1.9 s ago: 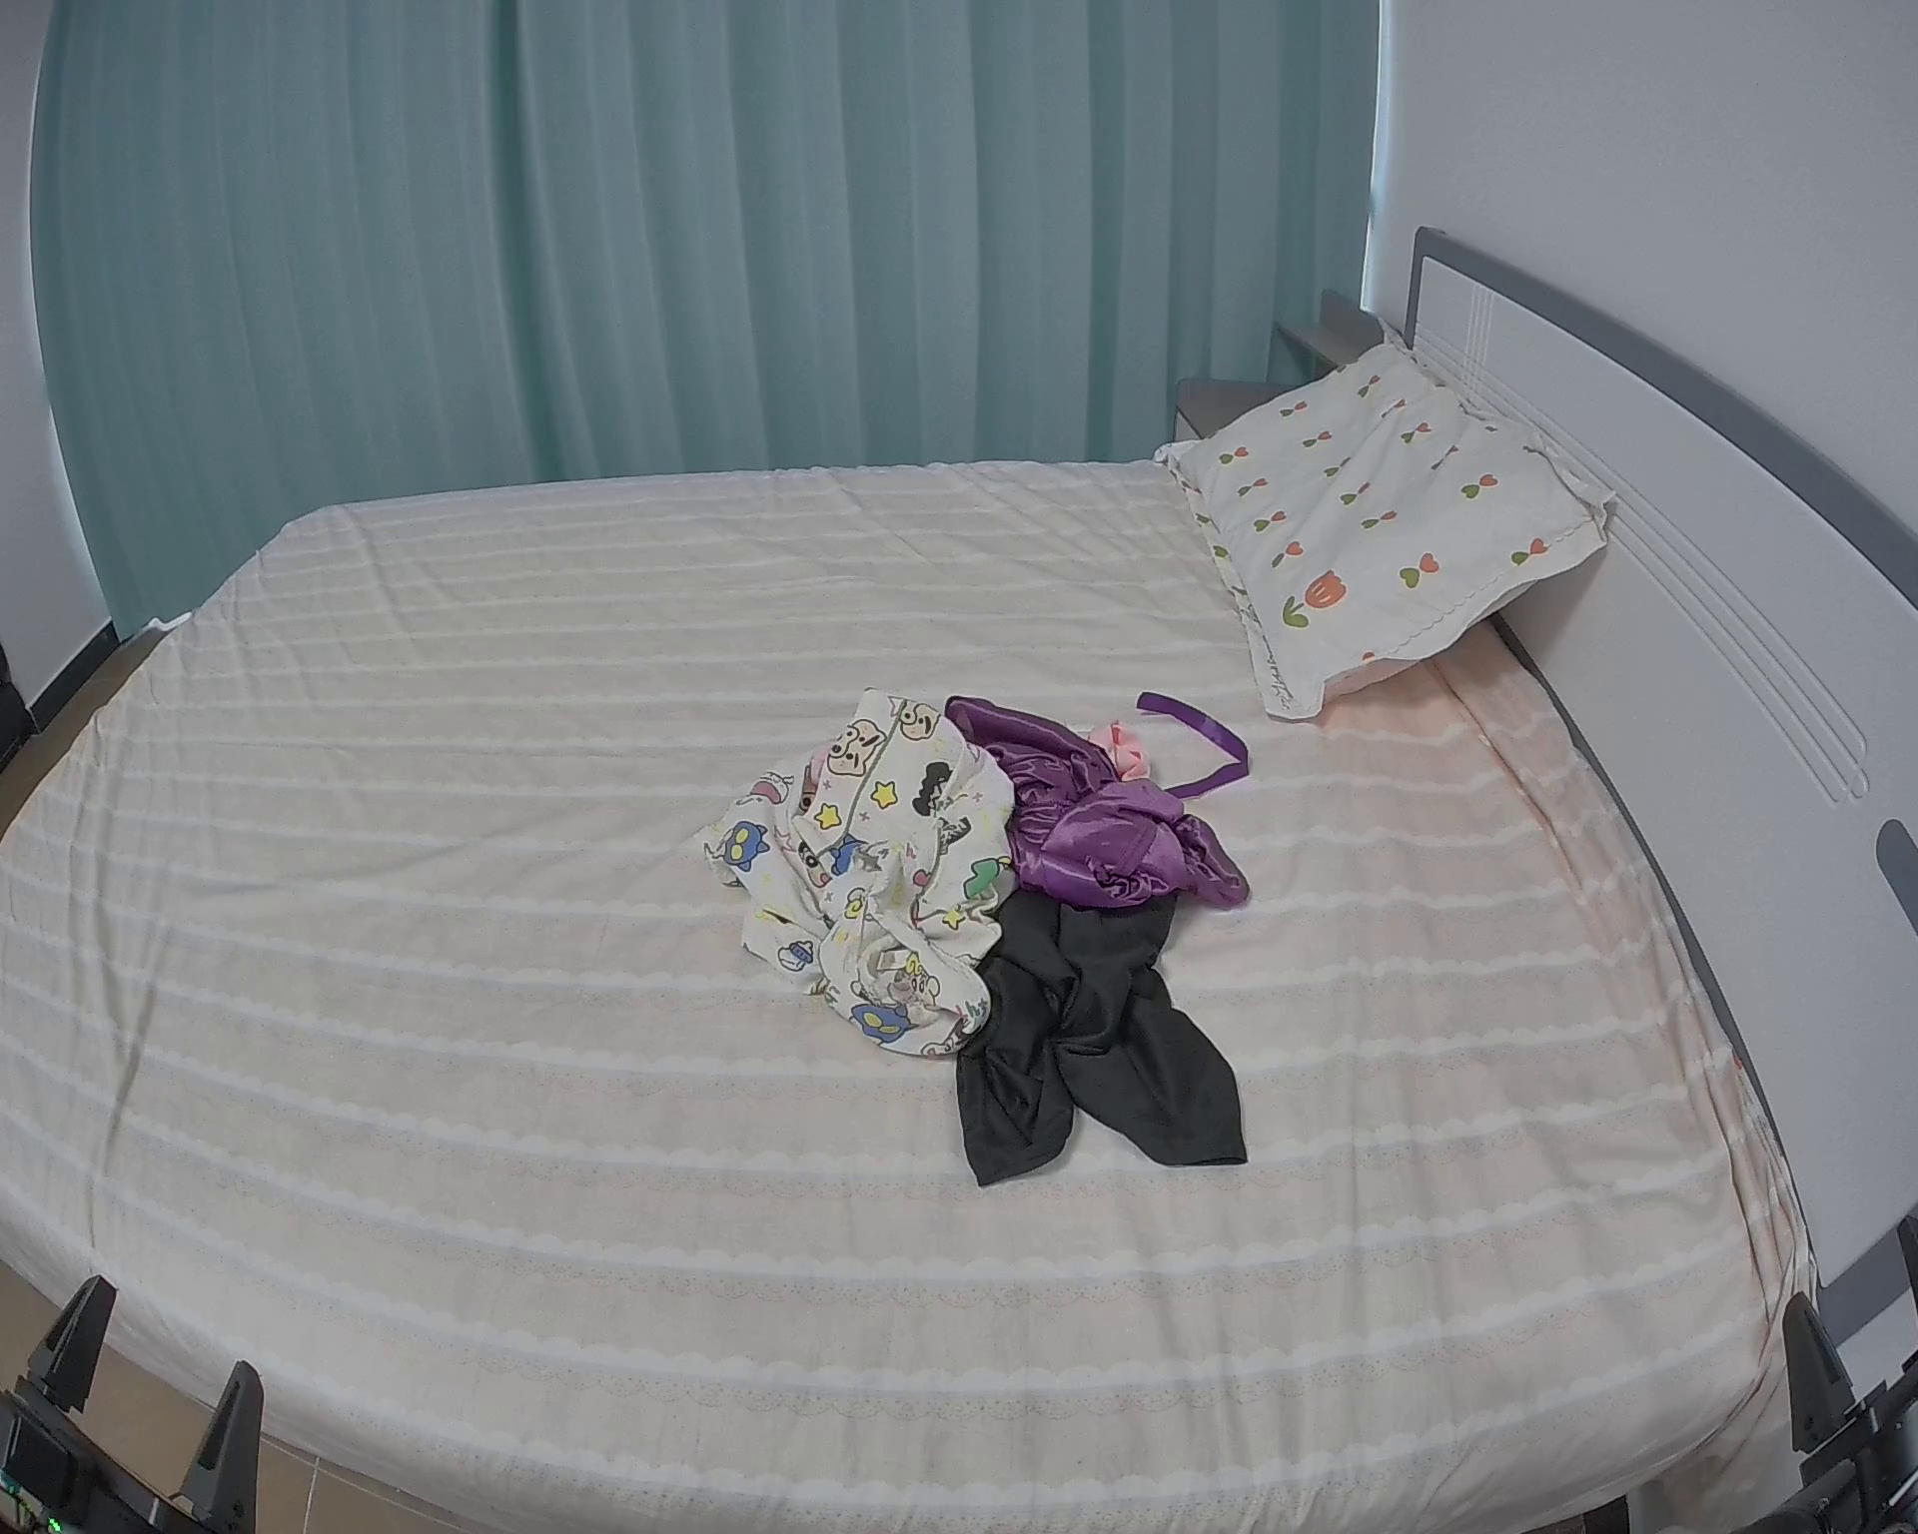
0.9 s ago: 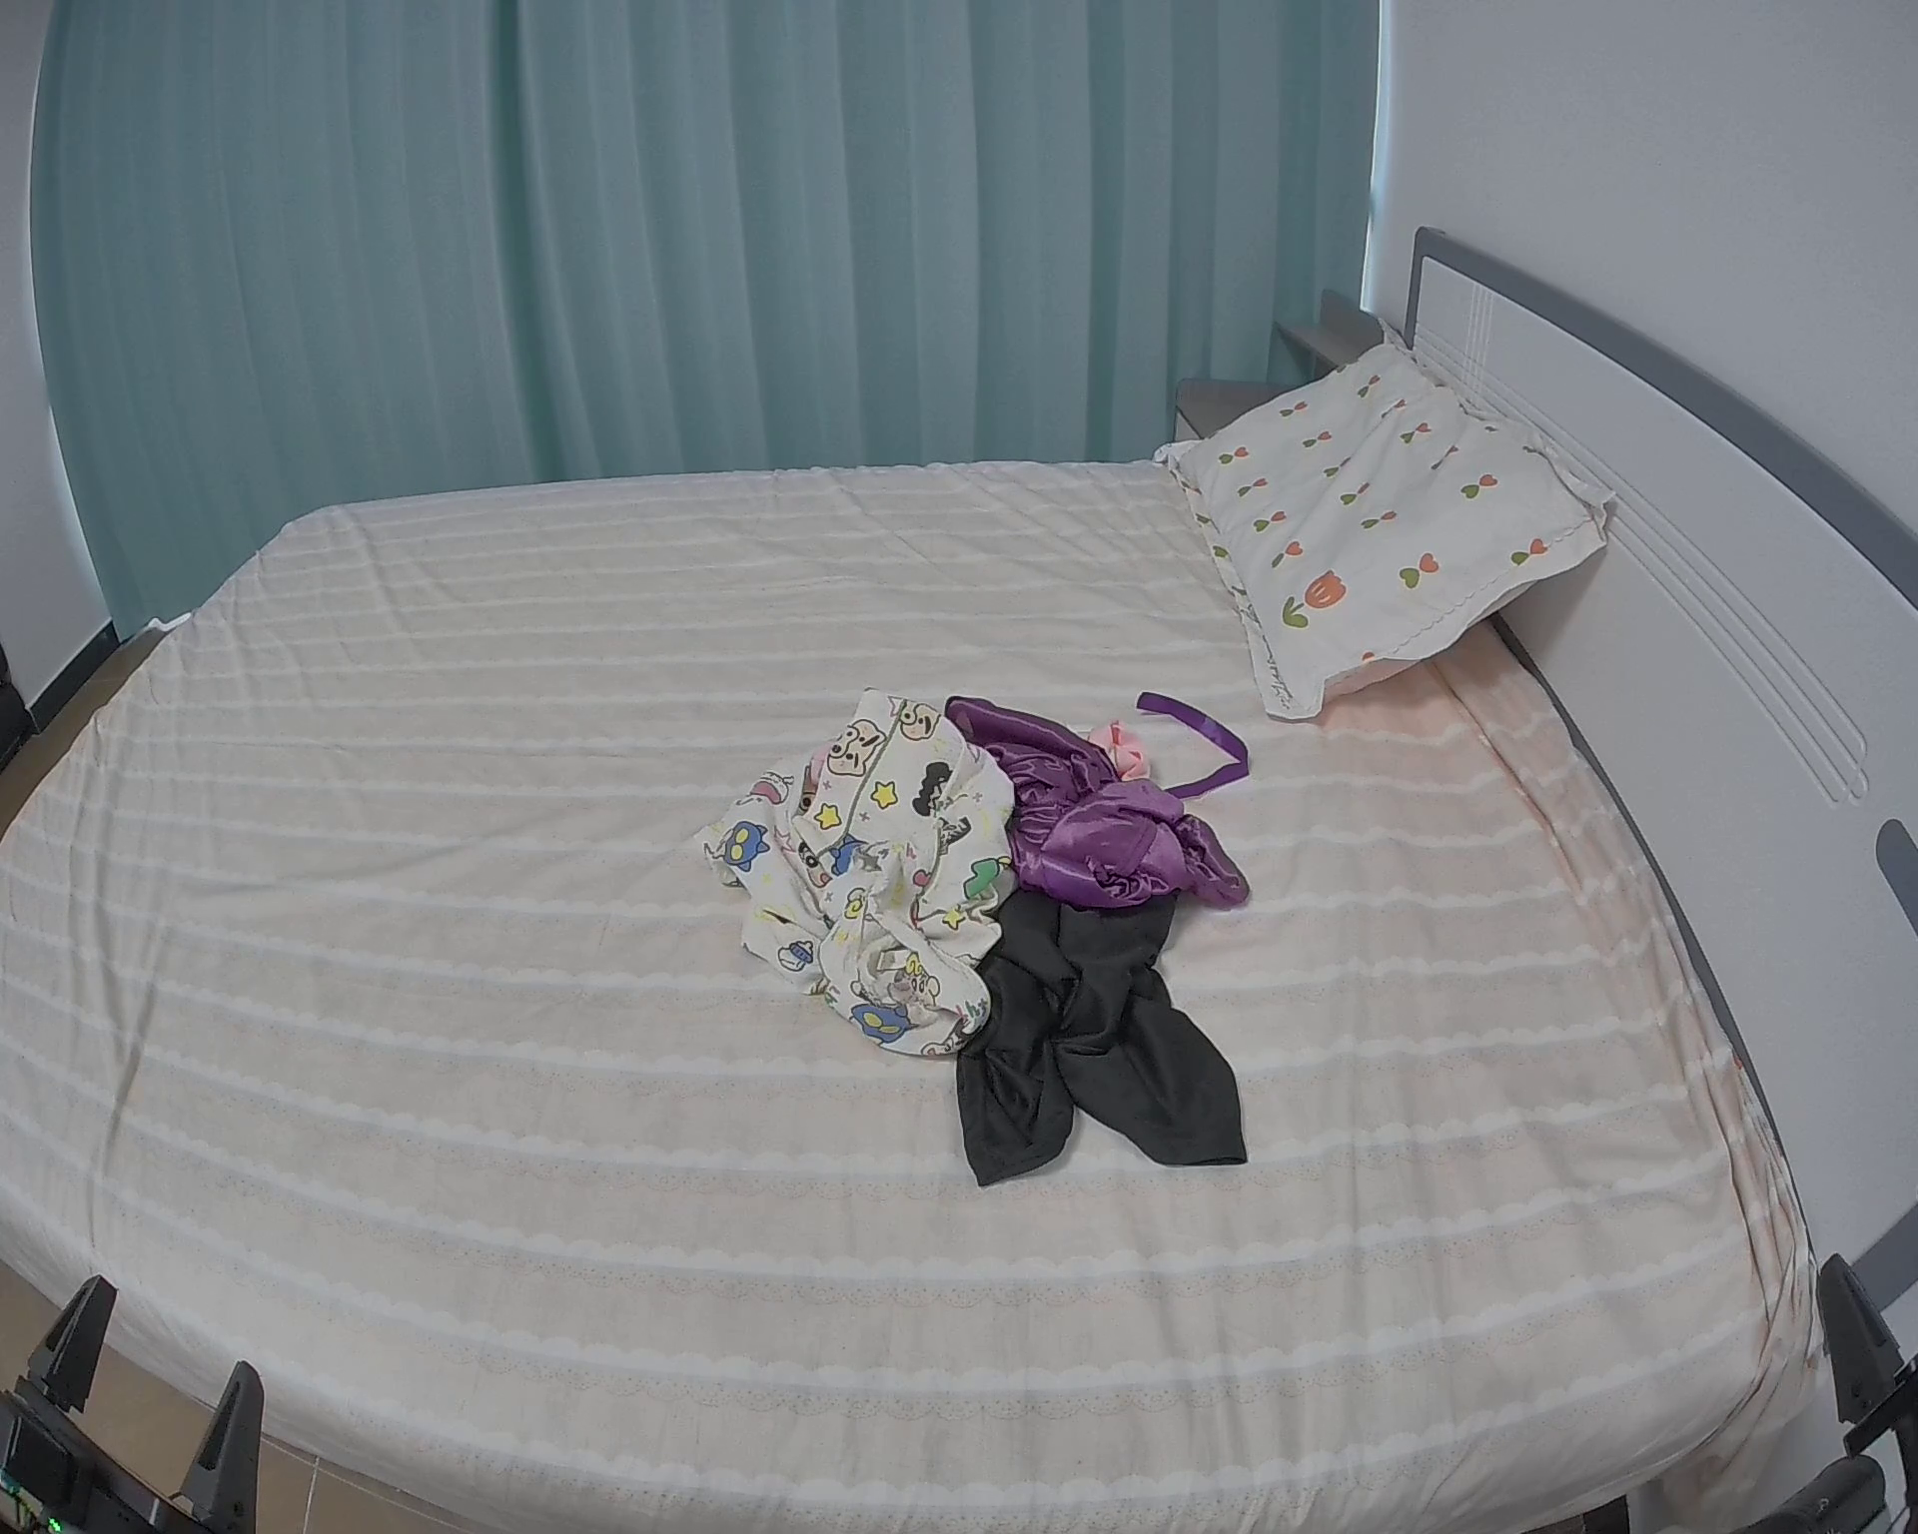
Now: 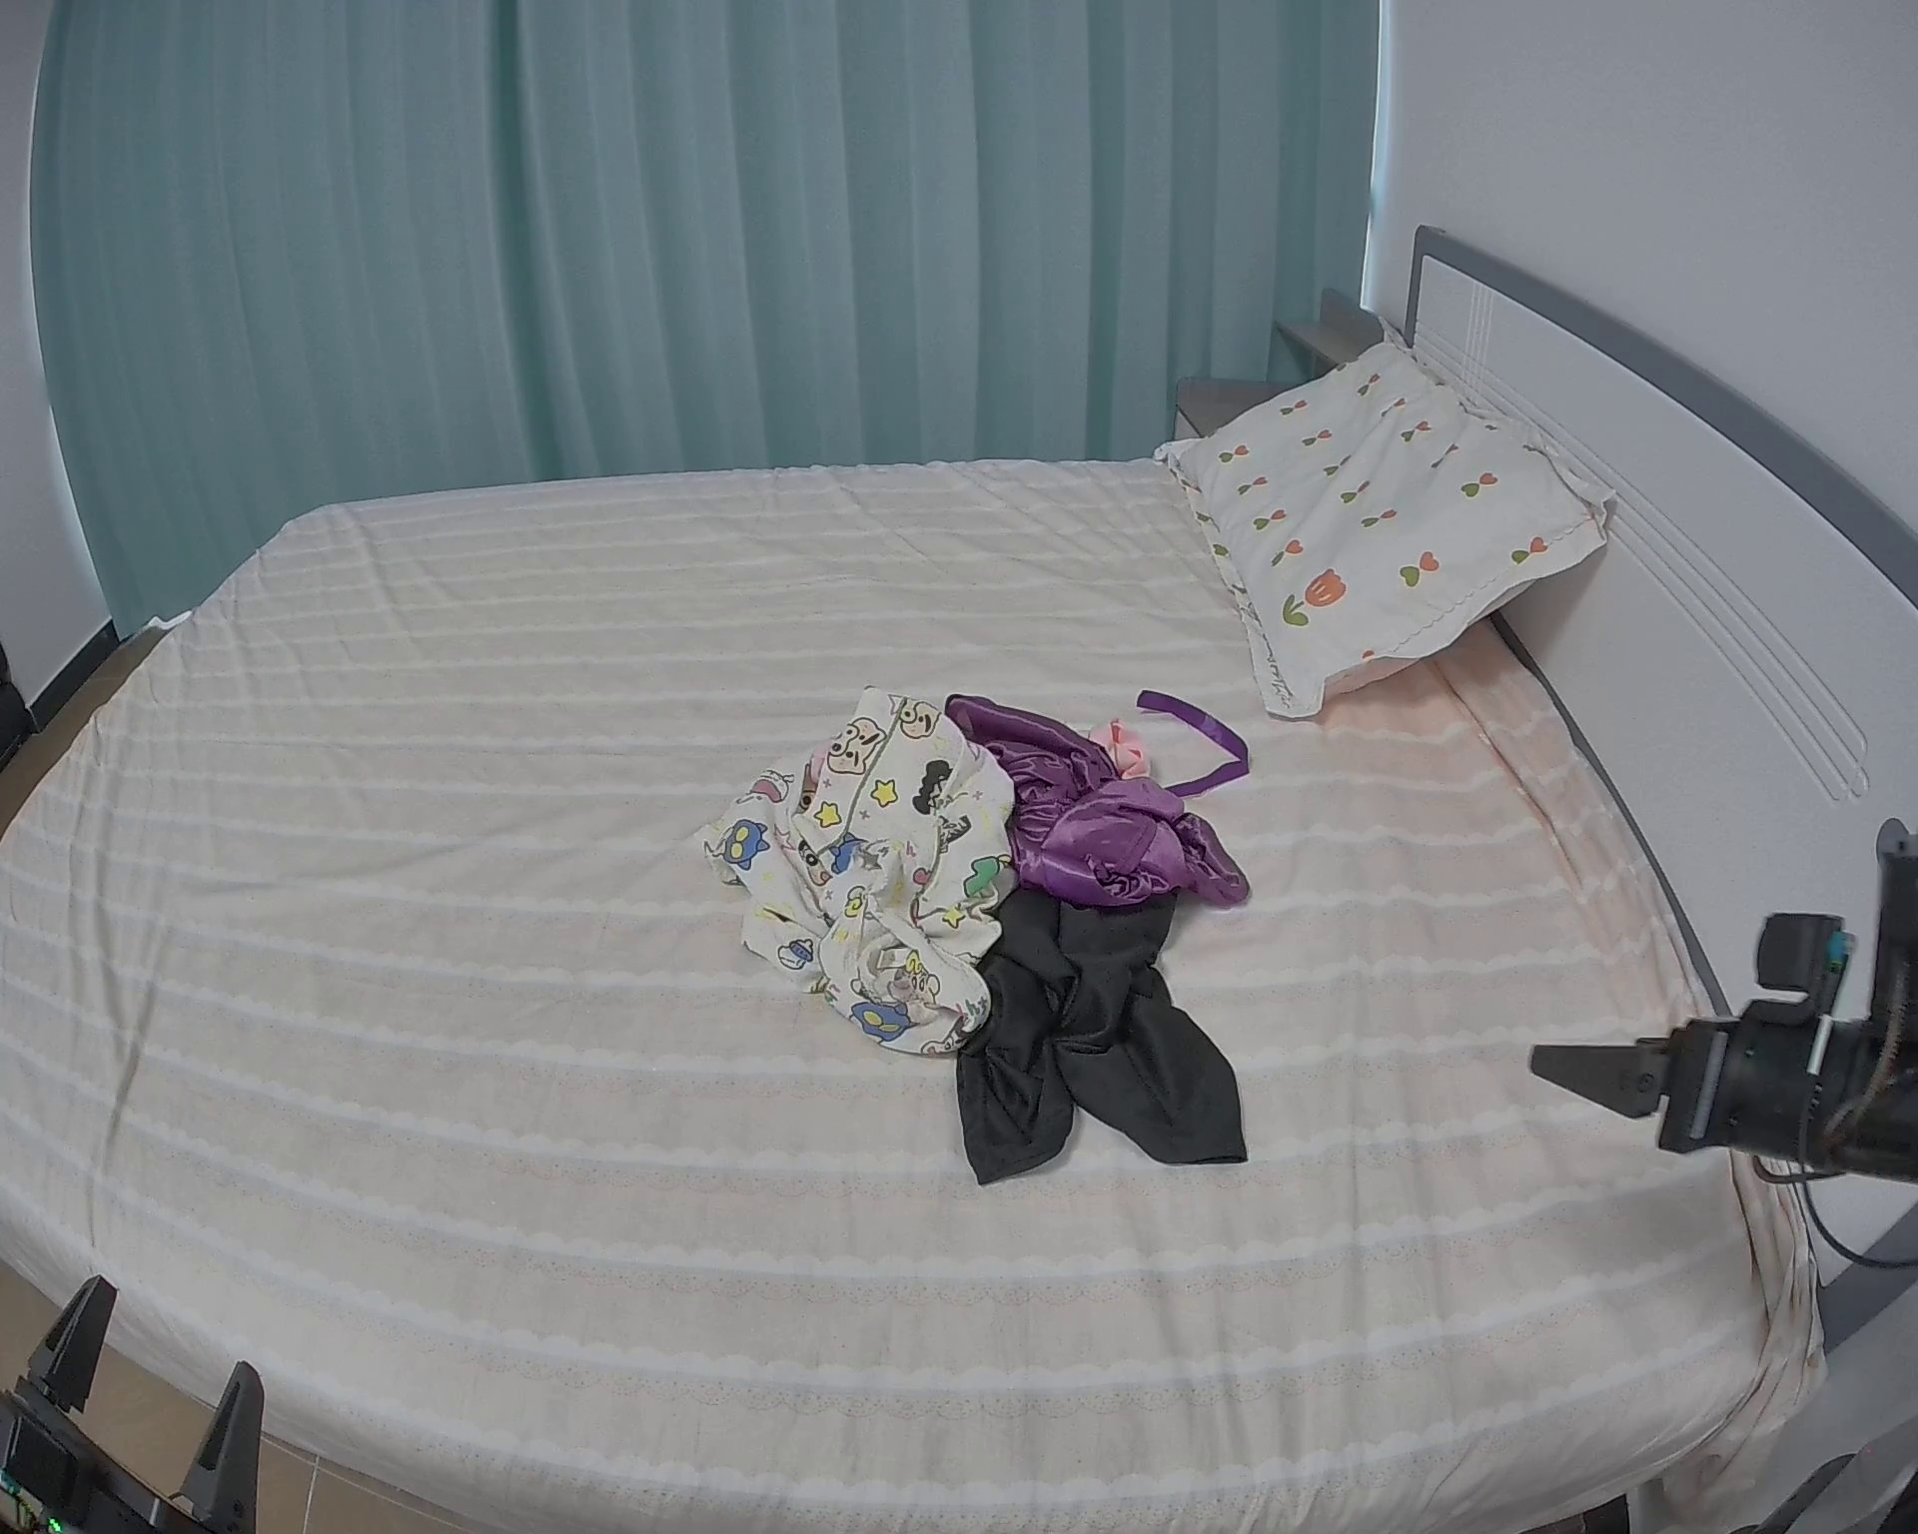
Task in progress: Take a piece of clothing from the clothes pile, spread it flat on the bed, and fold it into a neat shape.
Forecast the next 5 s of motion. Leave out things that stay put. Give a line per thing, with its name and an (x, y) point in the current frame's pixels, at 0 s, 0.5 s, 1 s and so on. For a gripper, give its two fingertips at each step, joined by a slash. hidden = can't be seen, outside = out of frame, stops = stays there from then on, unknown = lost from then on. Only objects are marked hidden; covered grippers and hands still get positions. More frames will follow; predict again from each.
black T-shirt: (1085, 1025) (1085, 1025) (1085, 1025) (1085, 1024) (1085, 1023) (1089, 1020) (1105, 1012) (1123, 1015) (1155, 1034) (1168, 1075) (1188, 1057)
robot's left gripper: (106, 1283)/(244, 1364) (106, 1283)/(244, 1364) (106, 1283)/(243, 1364) (106, 1283)/(243, 1364) (106, 1283)/(244, 1364) (107, 1282)/(245, 1366) (63, 1208)/(180, 1298) (302, 1152)/(428, 1273) (645, 1128)/(816, 1229) (844, 1048)/(1030, 1101) (928, 1048)/(1098, 1088)
robot's right gripper: (1542, 1051)/(1642, 1046) (1279, 1015)/(1392, 1043) (1177, 1021)/(1289, 1050) (1139, 1061)/(1250, 1078) (1148, 1092)/(1157, 1092) (1174, 1079)/(1179, 1081) (1221, 1016)/(1226, 1017) (1232, 927)/(1237, 928) (1291, 878)/(1293, 879) (1252, 958)/(1253, 956) (1243, 958)/(1244, 955)

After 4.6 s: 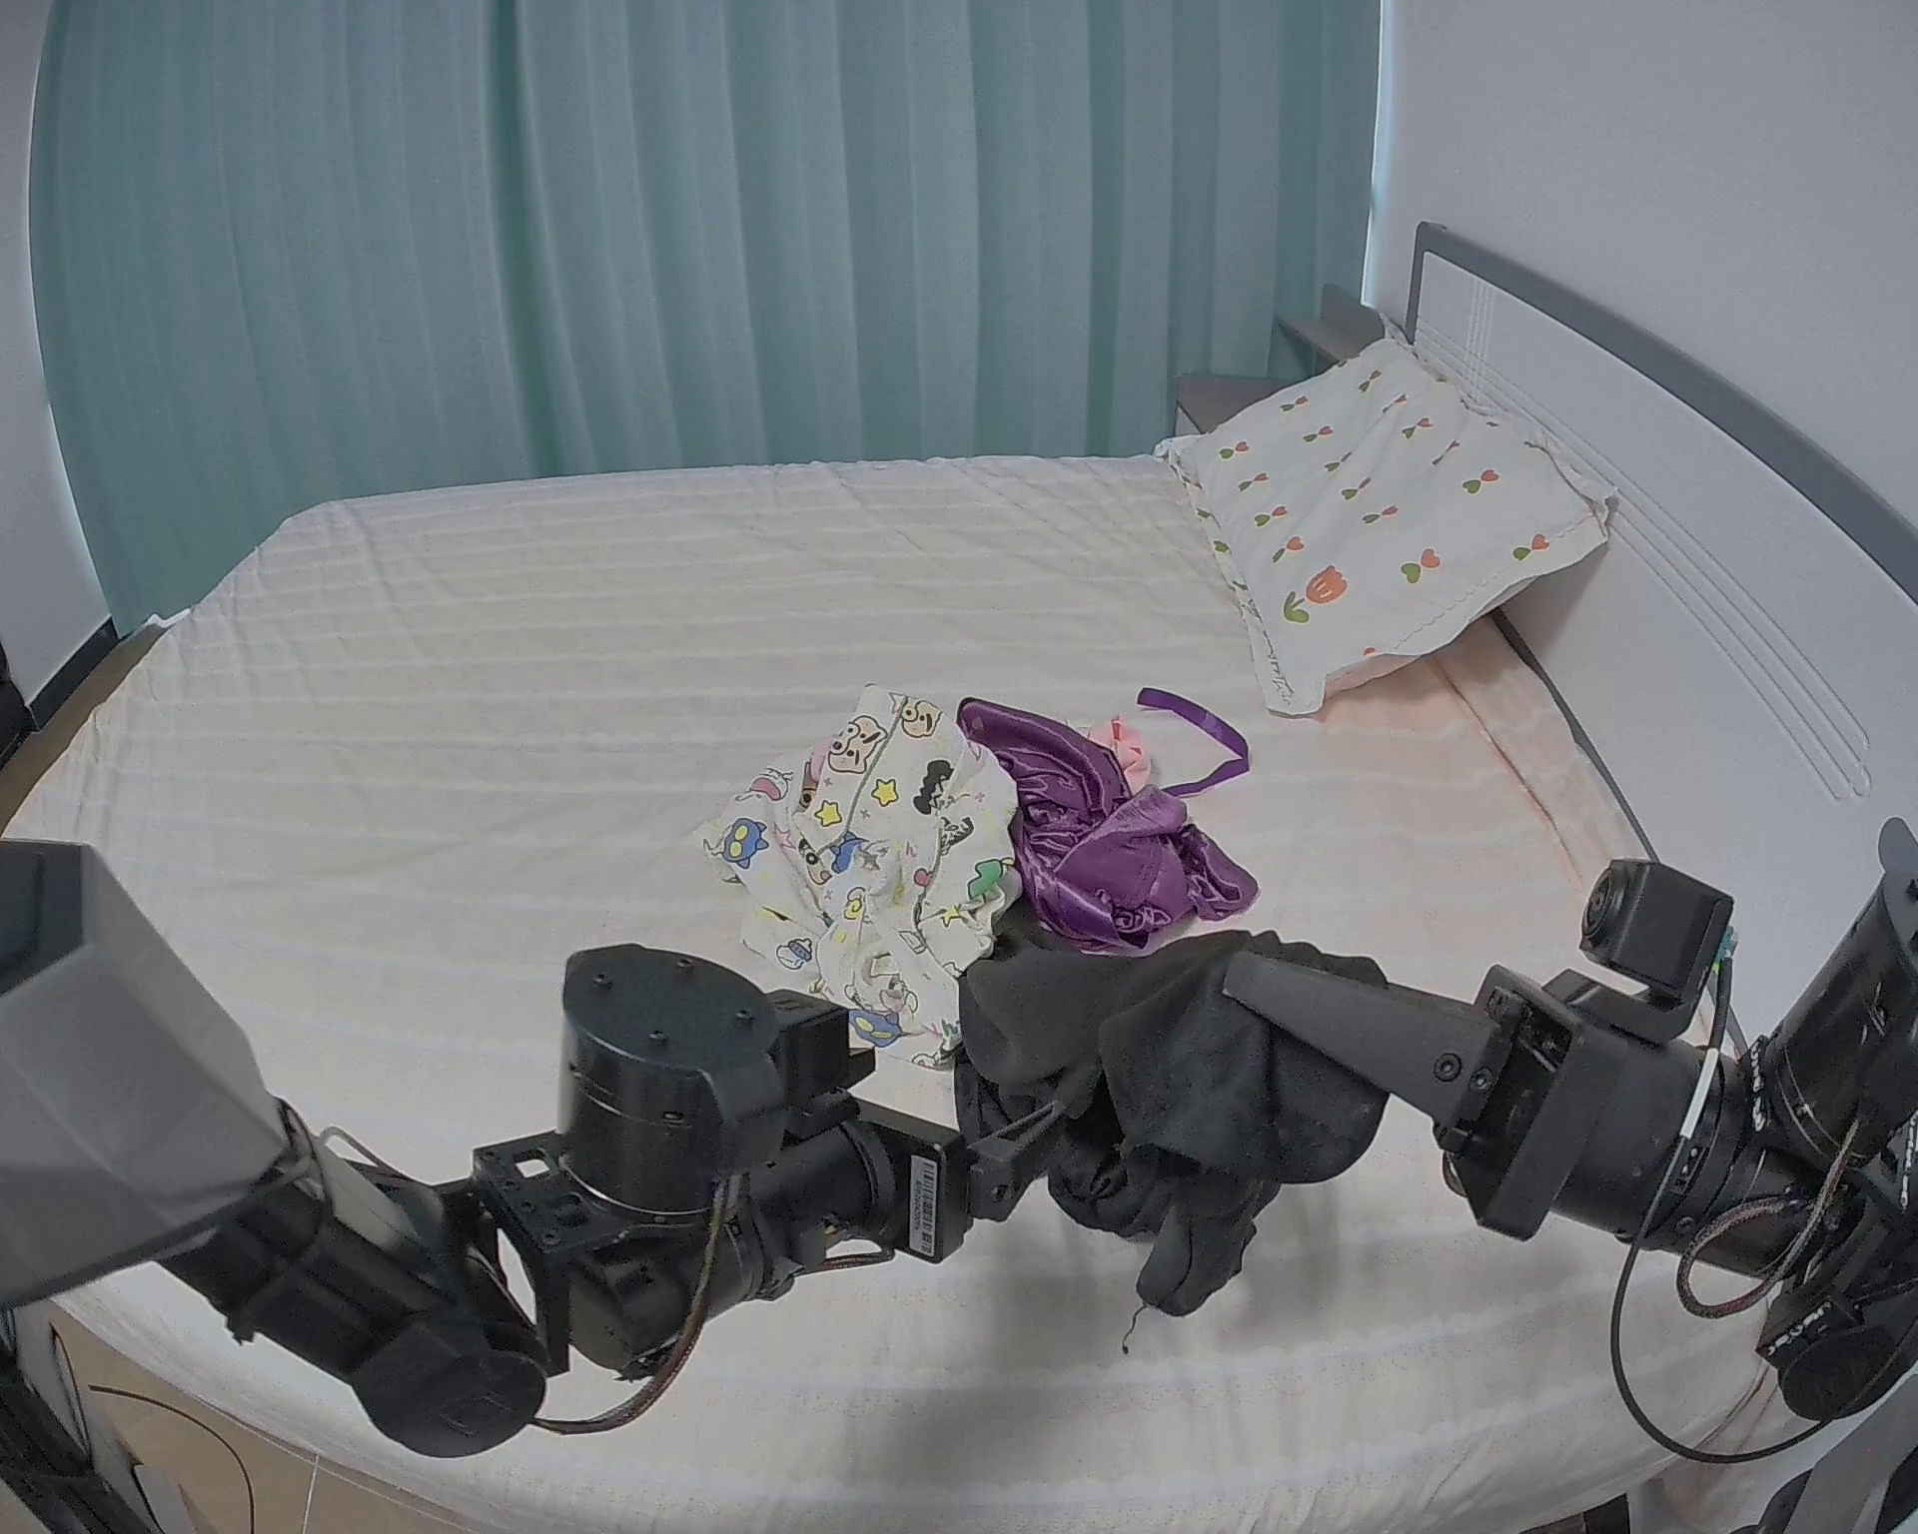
black T-shirt: (1169, 1085) (1193, 1051) (1218, 1016) (1239, 969) (1225, 932) (1202, 899) (1116, 995) (1057, 1084) (1039, 1088) (1030, 1076) (1050, 1071)
robot's left gripper: (864, 1057)/(1046, 1108) (940, 1043)/(1108, 1081) (913, 1008)/(1071, 1012) (847, 1036)/(990, 1030) (894, 1018)/(905, 1016) (791, 811)/(805, 807) (736, 871)/(747, 865) (742, 1032)/(752, 1026) (733, 1059)/(744, 1054) (710, 1039)/(720, 1033) (677, 1000)/(687, 993)
robot's right gripper: (1244, 965)/(1245, 962) (1243, 958)/(1244, 955) (1336, 789)/(1334, 789) (1429, 595)/(1424, 598) (1356, 728)/(1357, 730) (1413, 457)/(1415, 463) (1371, 745)/(1374, 749) (1312, 917)/(1316, 920) (1307, 923)/(1311, 926) (1296, 937)/(1300, 941) (1303, 915)/(1307, 918)

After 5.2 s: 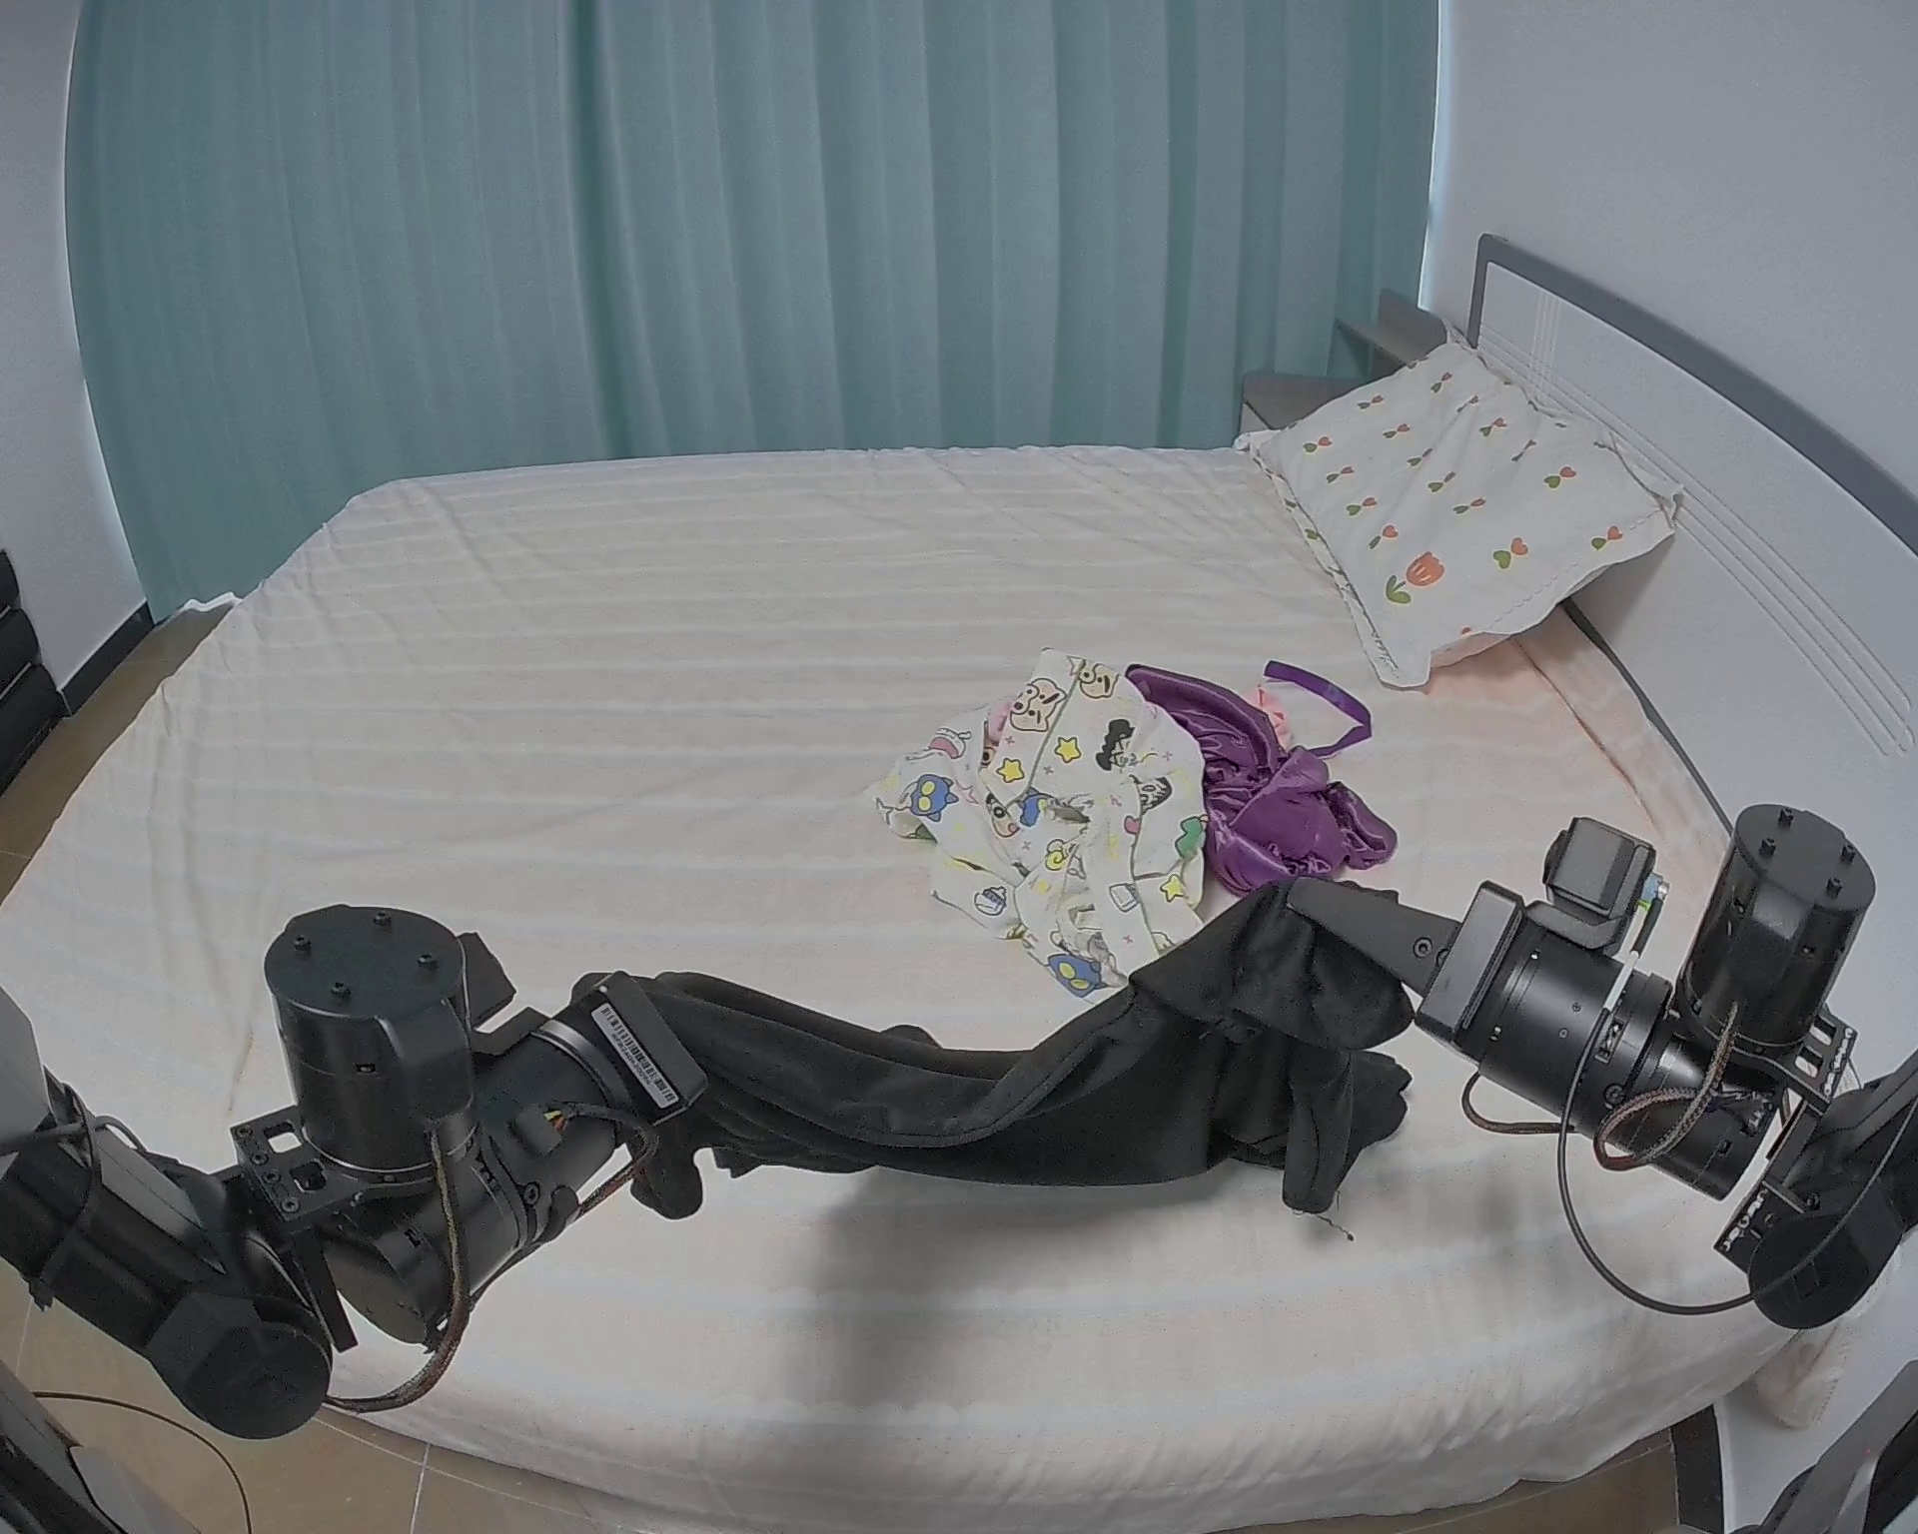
black T-shirt: (1067, 1073) (1084, 1081) (1092, 1089) (1100, 1094) (1116, 1106) (1138, 1119) (1165, 1128) (1244, 1034) (1232, 941) (1169, 935) (1139, 995)
robot's left gripper: (674, 996)/(684, 989) (667, 993)/(677, 987) (669, 996)/(679, 990) (669, 996)/(678, 989) (674, 1003)/(684, 997) (708, 1048)/(718, 1042) (727, 1096)/(738, 1092) (669, 978)/(679, 972) (672, 867)/(683, 859) (741, 834)/(751, 827) (749, 831)/(758, 824)
robot's right gripper: (1302, 890)/(1306, 893) (1299, 892)/(1303, 896) (1292, 895)/(1296, 899) (1289, 894)/(1294, 898) (1304, 880)/(1308, 884) (1387, 918)/(1391, 922) (1537, 946)/(1537, 948) (1822, 615)/(1814, 623) (1656, 337)/(1655, 347) (1519, 417)/(1521, 425) (1452, 499)/(1455, 506)

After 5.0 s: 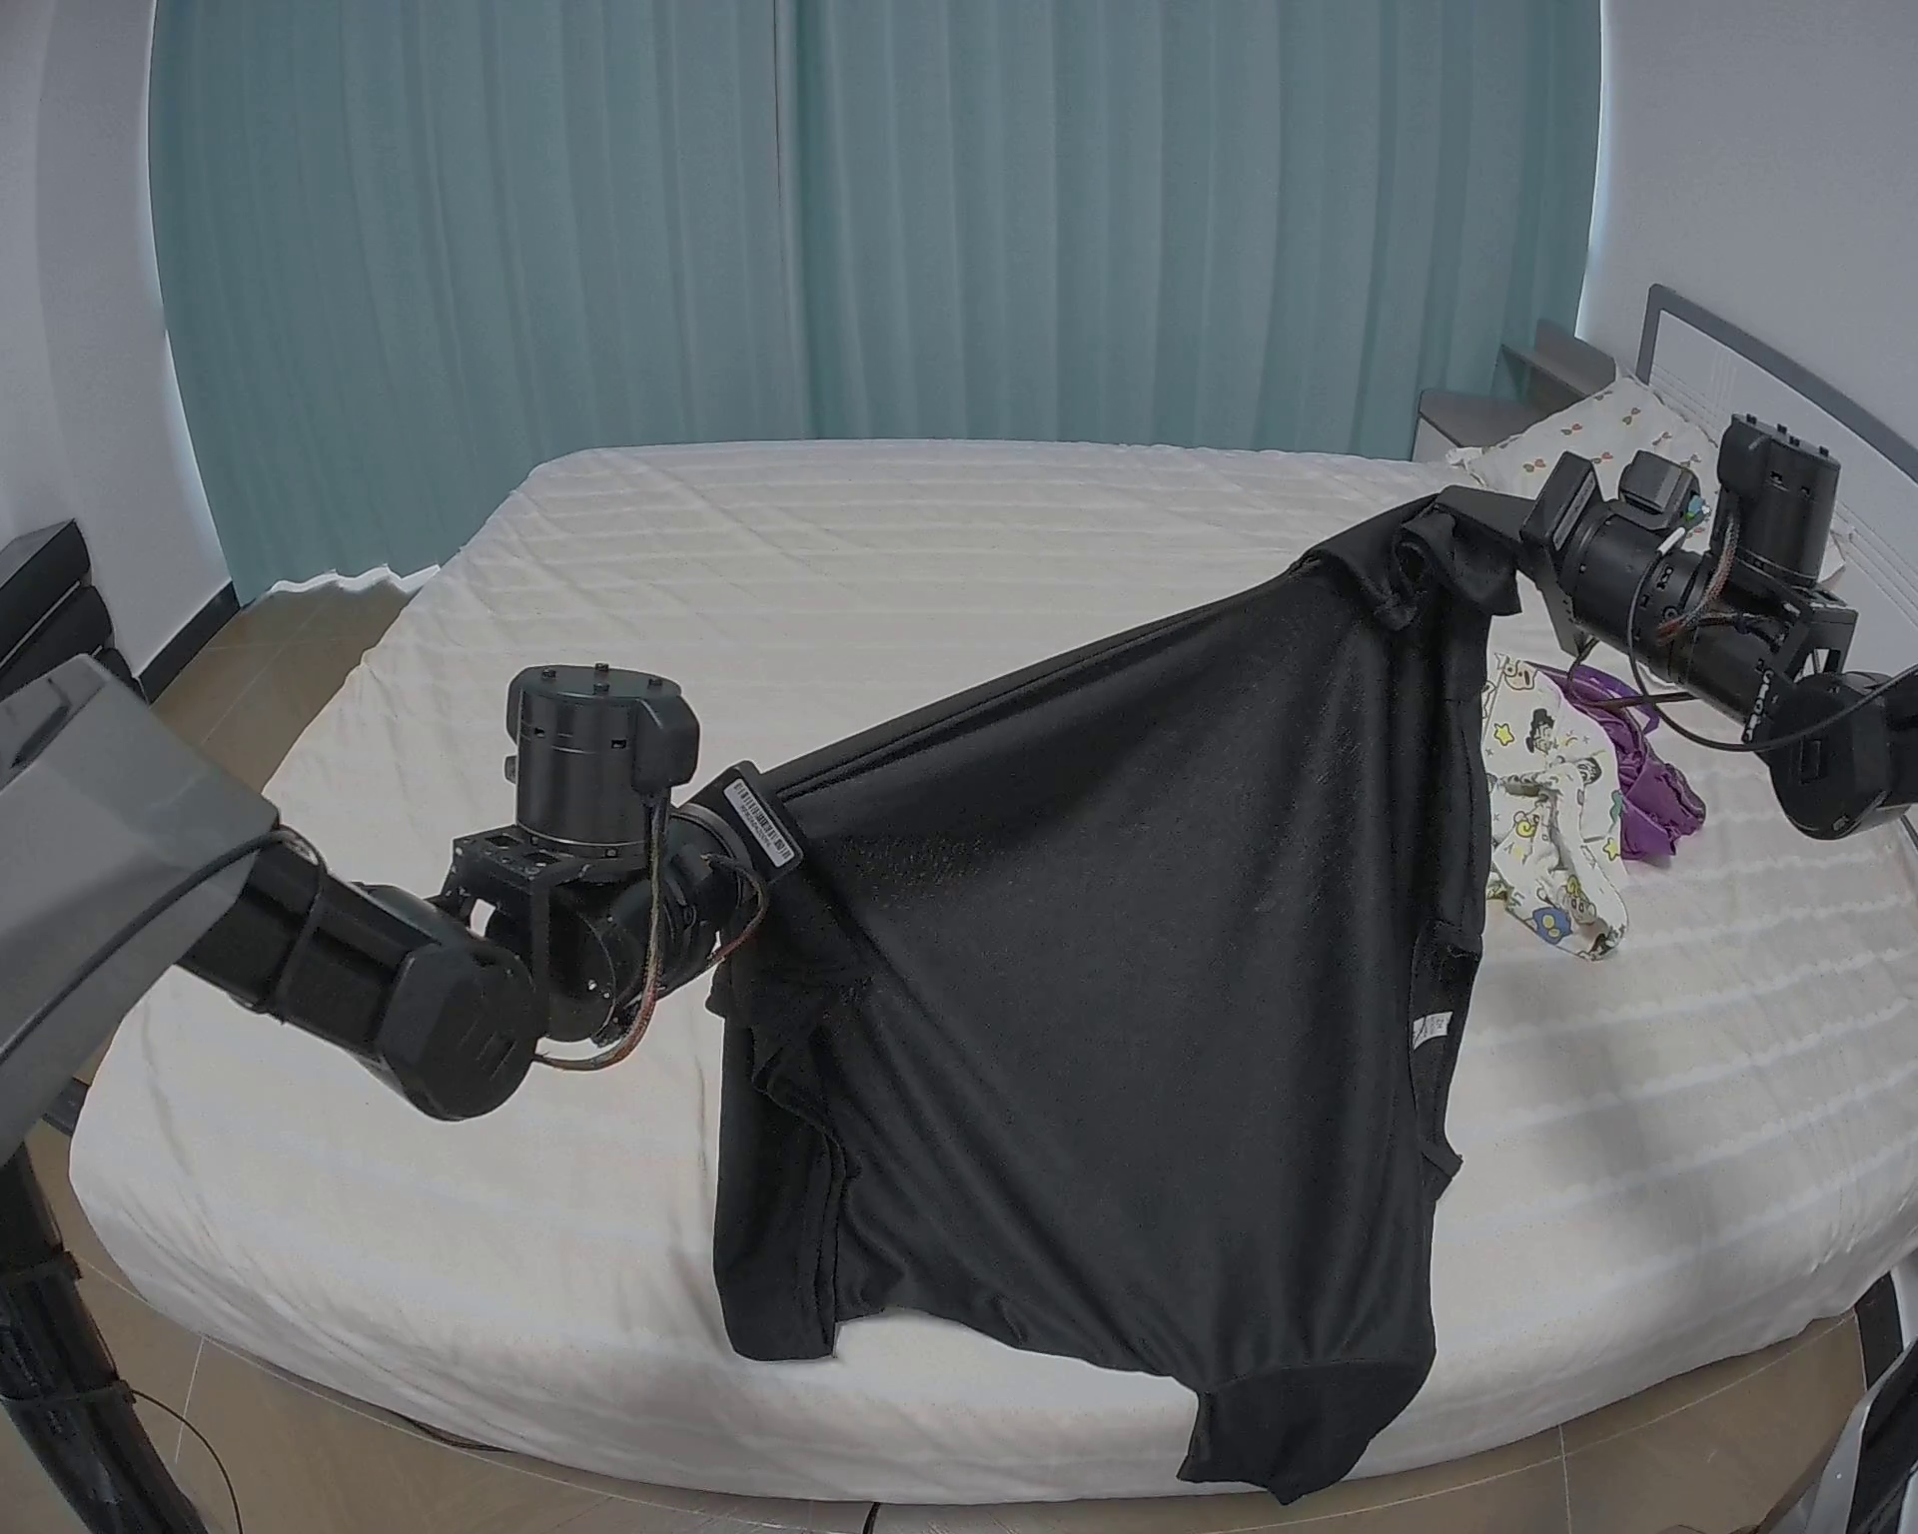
black T-shirt: (1139, 995) (1124, 1055) (1109, 1091) (1098, 1127) (1088, 1141) (1088, 1145) (1091, 1147) (1091, 1147) (1094, 1145) (1113, 1135) (1132, 1125)
robot's left gripper: (749, 831)/(758, 824) (760, 872)/(806, 839) (679, 900)/(777, 820) (637, 937)/(739, 869) (659, 888)/(741, 788) (643, 915)/(730, 810) (624, 994)/(713, 891) (621, 1111)/(709, 1004) (613, 1143)/(691, 1028) (613, 1156)/(691, 1041) (643, 1202)/(729, 1095)
robot's right gripper: (1452, 499)/(1455, 506) (1394, 604)/(1402, 615) (1344, 666)/(1416, 749) (1340, 770)/(1416, 849) (1341, 844)/(1419, 922) (1353, 894)/(1434, 966) (1371, 949)/(1452, 1017) (1367, 1023)/(1453, 1077) (1342, 1099)/(1428, 1135) (1416, 1101)/(1421, 1103) (1491, 999)/(1496, 1002)

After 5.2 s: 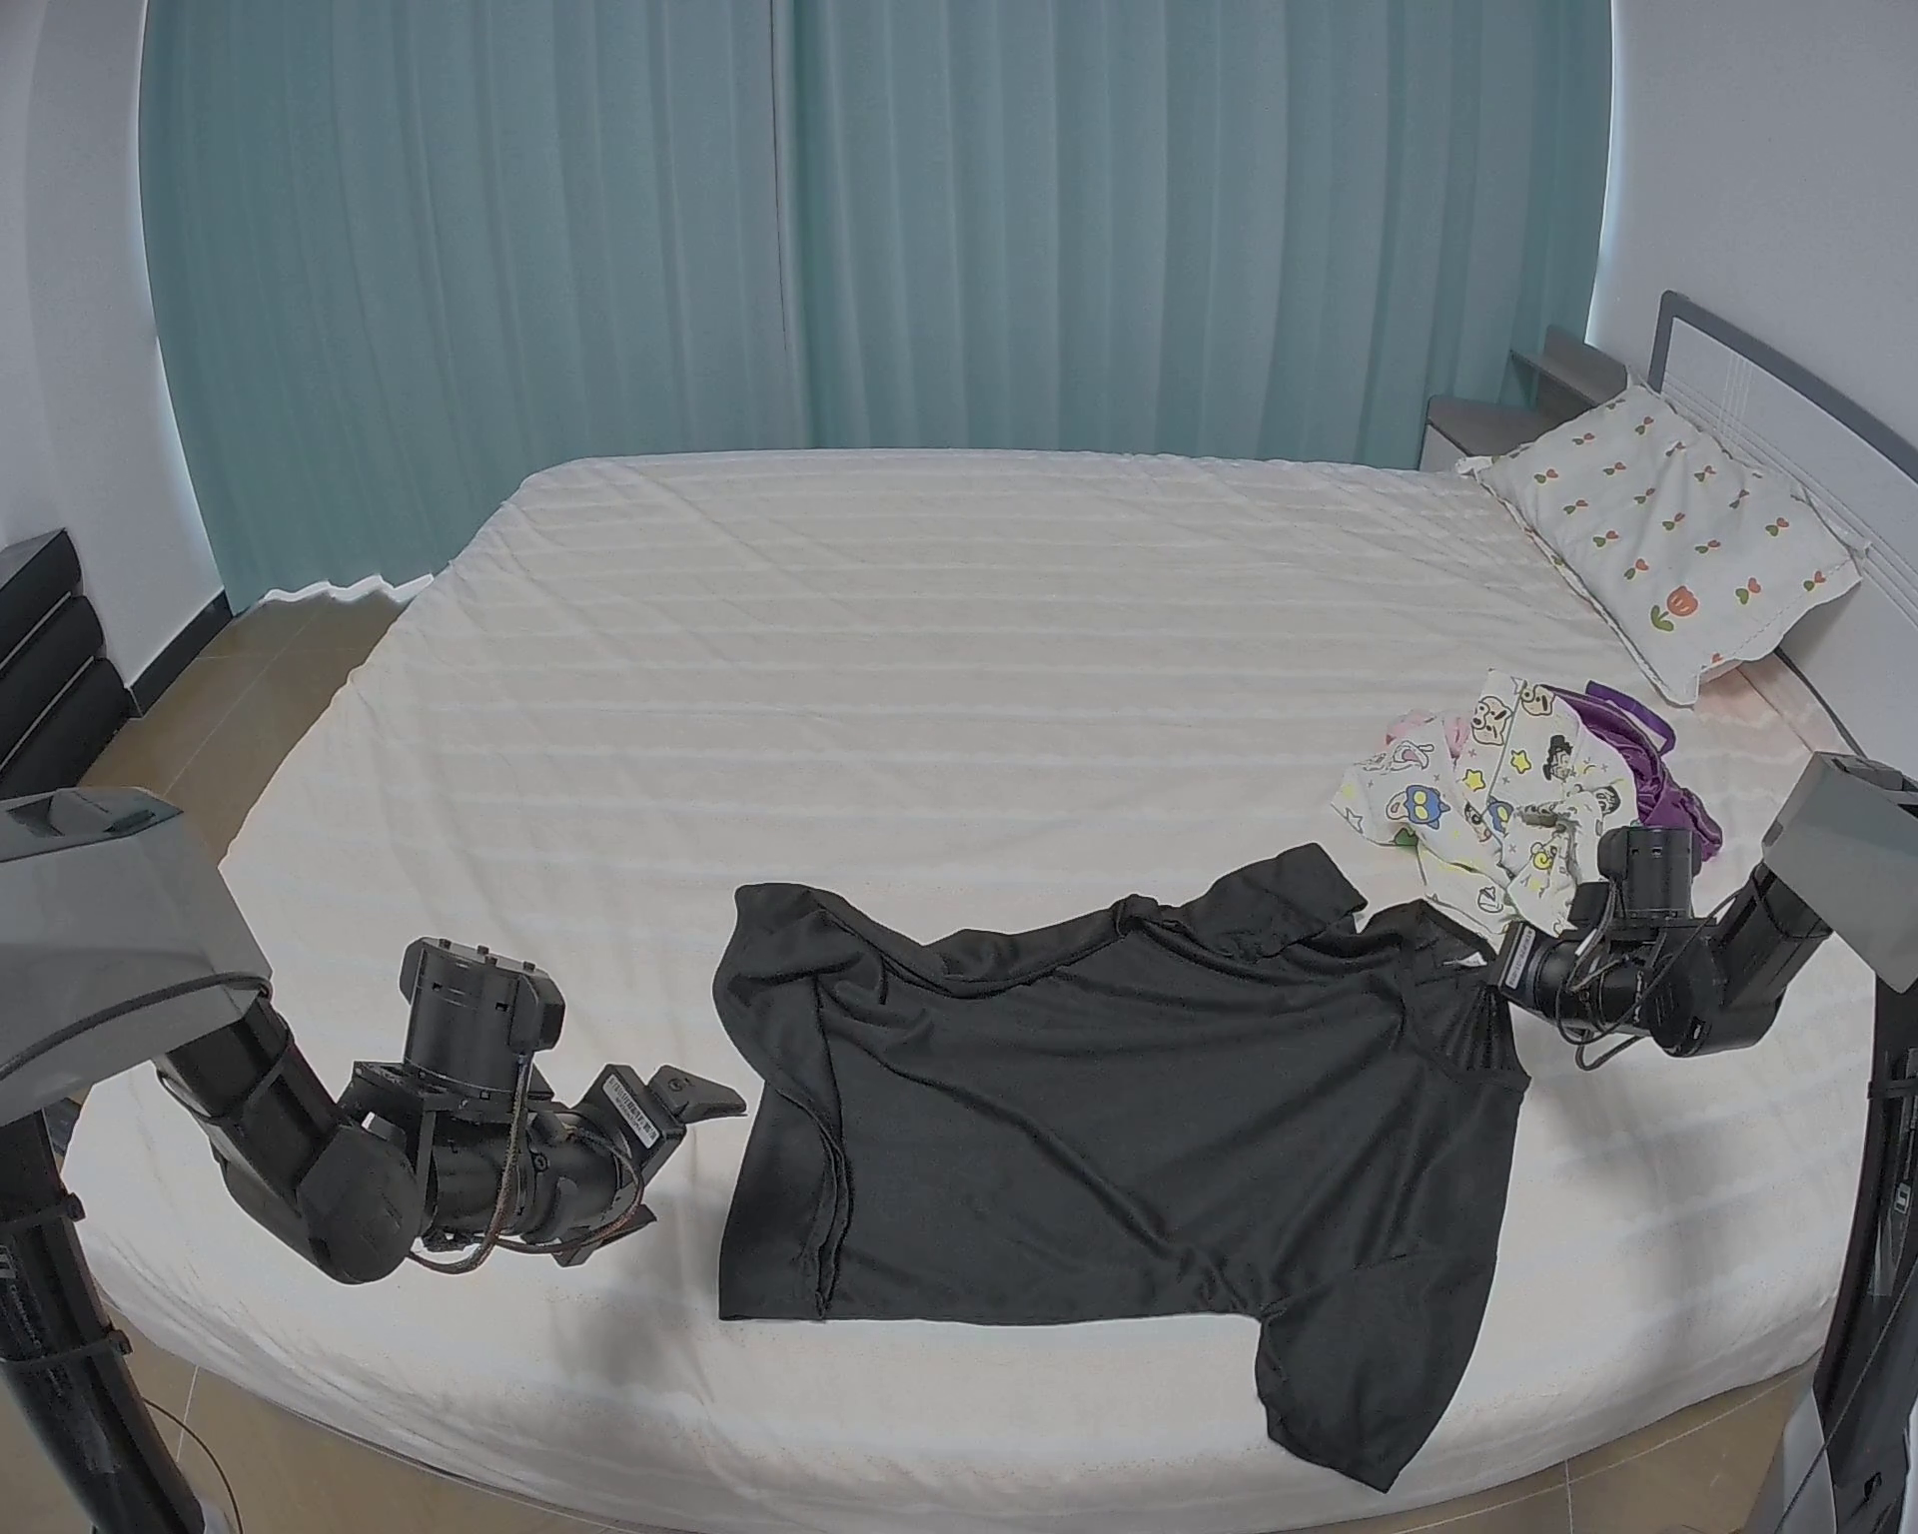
black T-shirt: (1139, 1121) (1137, 1103) (1135, 1085) (1133, 1067) stops
robot's left gripper: (649, 1210)/(736, 1104) (661, 1231)/(758, 1133) (675, 1240)/(778, 1146) (678, 1265)/(784, 1174) (680, 1266)/(783, 1176) (677, 1264)/(779, 1173) (675, 1264)/(777, 1174) (701, 1202)/(808, 1114) (764, 1157)/(900, 1113) (734, 1162)/(872, 1148) (551, 1171)/(686, 1161)
robot's right gripper: (1489, 974)/(1493, 976) (1456, 944)/(1519, 978) (1464, 1030)/(1544, 1082) (1444, 1149)/(1526, 1204) (1377, 1258)/(1472, 1295) (1355, 1284)/(1452, 1313) (1420, 1318)/(1425, 1319) (1490, 1315)/(1495, 1316) stops

